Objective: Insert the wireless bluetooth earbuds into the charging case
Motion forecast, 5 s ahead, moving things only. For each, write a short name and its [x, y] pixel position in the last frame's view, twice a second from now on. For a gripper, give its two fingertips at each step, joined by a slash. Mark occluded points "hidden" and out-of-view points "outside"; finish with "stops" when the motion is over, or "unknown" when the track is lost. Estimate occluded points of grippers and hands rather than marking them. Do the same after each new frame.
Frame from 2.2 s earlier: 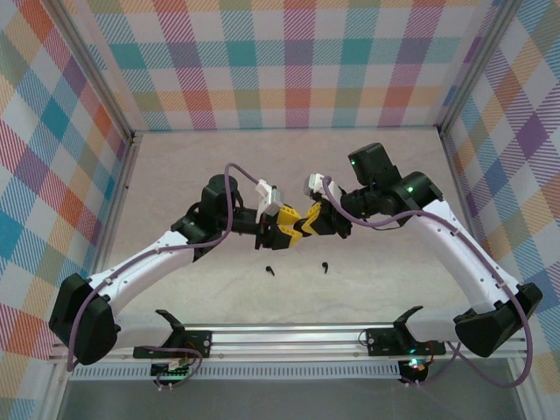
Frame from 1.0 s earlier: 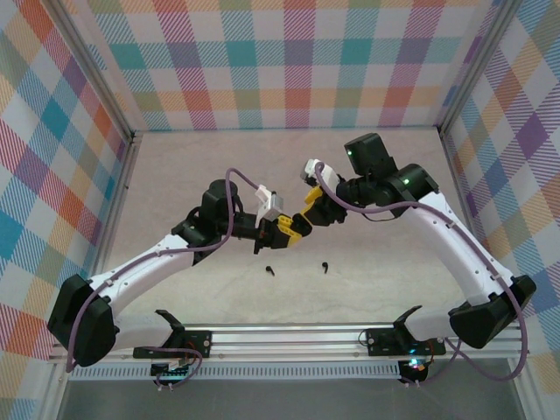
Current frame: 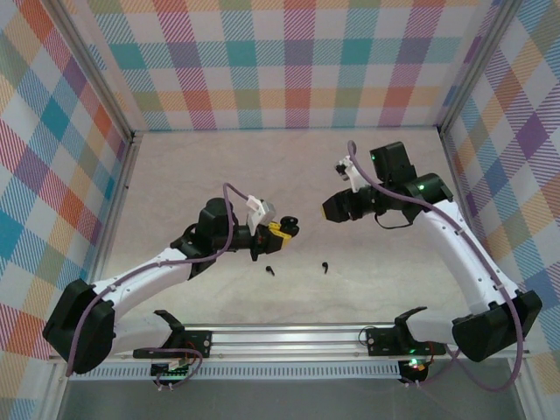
round black charging case: [289, 227] [281, 229] [265, 228] [255, 229] [249, 232] [234, 237] [230, 240] [230, 241] [231, 241] [236, 243] [252, 241]
robot's left gripper: [288, 234]/[289, 236] [281, 233]/[282, 236] [260, 233]/[262, 236] [255, 236]/[257, 239] [255, 240]/[257, 242] [236, 244]/[238, 247] [233, 248]/[235, 250] [232, 248]/[235, 251] [232, 248]/[235, 251] [237, 248]/[239, 251] [251, 250]/[253, 252]
robot's right gripper: [322, 211]/[332, 206] [320, 240]/[326, 240] [297, 258]/[302, 257] [308, 254]/[315, 252] [291, 256]/[298, 253] [264, 261]/[270, 258] [266, 268]/[272, 263] [263, 270]/[269, 264] [267, 268]/[270, 265] [274, 258]/[276, 257] [289, 225]/[291, 224]

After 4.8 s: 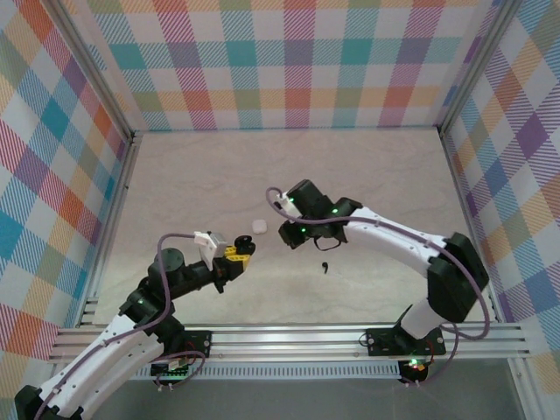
round black charging case: [244, 246] [263, 234] [280, 229] [285, 228] [285, 228] [285, 227] [286, 228] [285, 228] [285, 223] [283, 219] [280, 225]
black earbud: hidden [297, 224] [282, 225] [280, 228] [280, 228] [280, 228] [281, 228] [281, 228] [282, 226] [283, 222] [279, 227]
robot's left gripper: [246, 253]/[248, 255] [263, 243]/[265, 245] [286, 235]/[286, 238] [289, 234]/[289, 238] [289, 235]/[289, 238] [289, 234]/[289, 238] [289, 236]/[290, 240] [289, 236]/[289, 240] [288, 231]/[288, 235] [285, 228]/[286, 232] [282, 232]/[283, 236]
robot's right gripper: [283, 235]/[285, 234] [293, 214]/[295, 212] [286, 216]/[287, 214] [281, 226]/[281, 224] [283, 224]/[283, 222] [281, 224]/[282, 223] [281, 219]/[281, 218] [280, 222]/[280, 221] [283, 224]/[283, 223] [282, 228]/[287, 214] [318, 186]/[331, 179]

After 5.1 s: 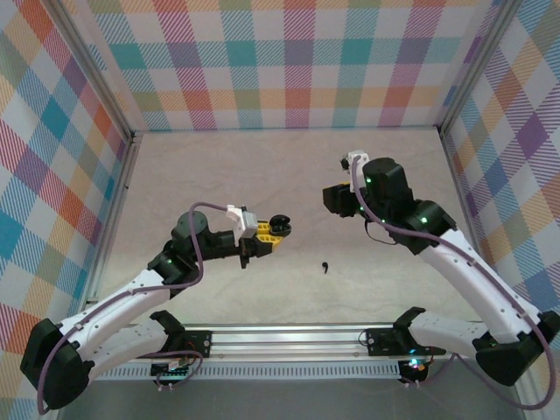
round black charging case: [279, 226] [274, 234] [272, 235] [272, 236] [272, 237] [269, 238] [266, 239] [263, 239] stops
black earbud: [278, 228] [272, 237] [270, 239] [270, 240] [270, 240] [267, 241] [264, 242] [261, 243] stops
robot's left gripper: [281, 234]/[282, 237] [275, 241]/[276, 245] [271, 243]/[272, 247] [273, 244]/[274, 247] [273, 244]/[274, 248] [269, 245]/[270, 249] [269, 245]/[270, 249] [268, 246]/[269, 249] [261, 247]/[262, 250] stops
robot's right gripper: [325, 191]/[339, 187] [325, 253]/[337, 254] [317, 261]/[330, 262] [309, 264]/[320, 266] [313, 271]/[325, 274] [310, 273]/[322, 276] [294, 276]/[306, 278] [302, 271]/[312, 270] [299, 267]/[309, 264] [301, 270]/[307, 268] [306, 269]/[309, 267]

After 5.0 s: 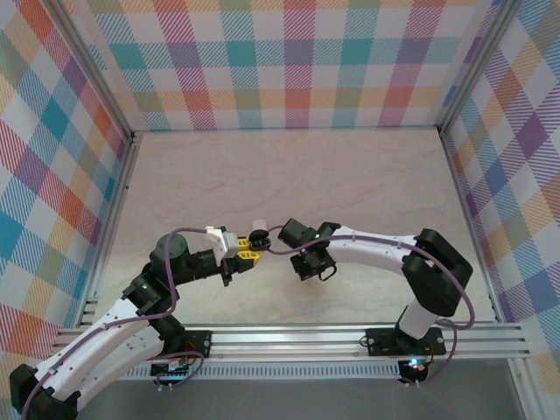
round black charging case: [259, 241] [266, 245] [276, 246] [286, 243] stops
black earbud: [257, 244] [263, 248] [273, 249] [283, 247] stops
robot's left gripper: [261, 247]/[262, 251] [267, 252]/[268, 255] [276, 248]/[277, 252] [287, 249]/[288, 253] stops
robot's right gripper: [307, 269]/[309, 267] [315, 240]/[318, 239] [313, 254]/[315, 254] [305, 254]/[306, 254] [297, 249]/[298, 249] [295, 248]/[296, 248] [296, 248]/[298, 248] [297, 243]/[300, 242] stops

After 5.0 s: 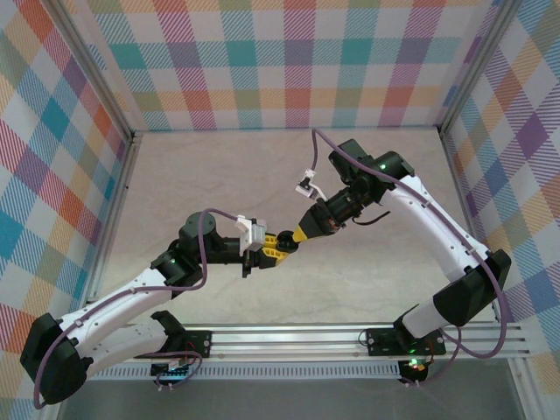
round black charging case: [286, 241] [287, 242] [288, 243] [289, 241] [290, 241] [291, 239] [295, 235] [296, 229] [297, 223] [297, 217] [297, 214]
black earbud: [283, 246] [285, 247] [286, 247] [286, 246] [287, 244] [288, 242] [292, 238] hidden hidden hidden hidden
robot's left gripper: [287, 249]/[287, 253] [288, 250]/[288, 254] [288, 251]/[288, 255] [289, 248]/[289, 252] [290, 247]/[290, 251] [291, 246]/[291, 250] [295, 241]/[295, 245] [296, 235]/[296, 239] [295, 229]/[296, 232] [298, 221]/[299, 223] [303, 221]/[304, 223]
robot's right gripper: [297, 239]/[297, 239] [298, 240]/[298, 240] [296, 241]/[297, 241] [296, 238]/[300, 236] [300, 227]/[302, 225] [300, 206]/[303, 205] [286, 217]/[288, 217] [295, 224]/[297, 224] [302, 219]/[312, 215] [294, 218]/[309, 217] [289, 212]/[301, 214]

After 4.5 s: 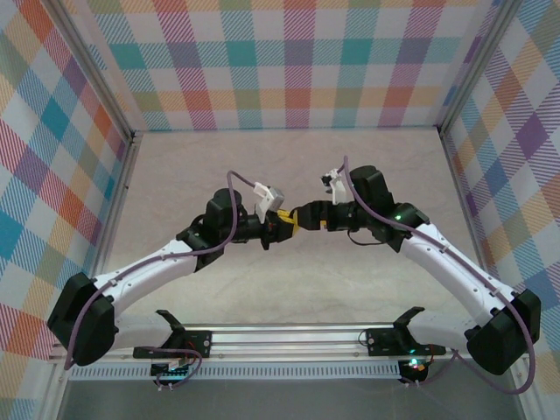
round black charging case: [297, 217] [297, 214] [296, 211] [303, 200] [303, 222] [306, 221] [304, 222] stops
robot's left gripper: [298, 221]/[299, 224] [303, 221]/[304, 223] [299, 216]/[304, 221] [278, 209]/[298, 225] [242, 219]/[269, 231] [230, 217]/[259, 226] [208, 214]/[239, 220] [177, 206]/[210, 204] [176, 212]/[206, 210] [178, 206]/[208, 204] [181, 206]/[210, 204]
robot's right gripper: [294, 218]/[309, 217] [289, 212]/[302, 214] [289, 208]/[298, 210] [293, 197]/[302, 201] [295, 220]/[305, 224] [298, 220]/[311, 223] [298, 216]/[312, 220] [315, 189]/[344, 187] [376, 208]/[407, 211] [372, 205]/[403, 206] [376, 201]/[405, 204]

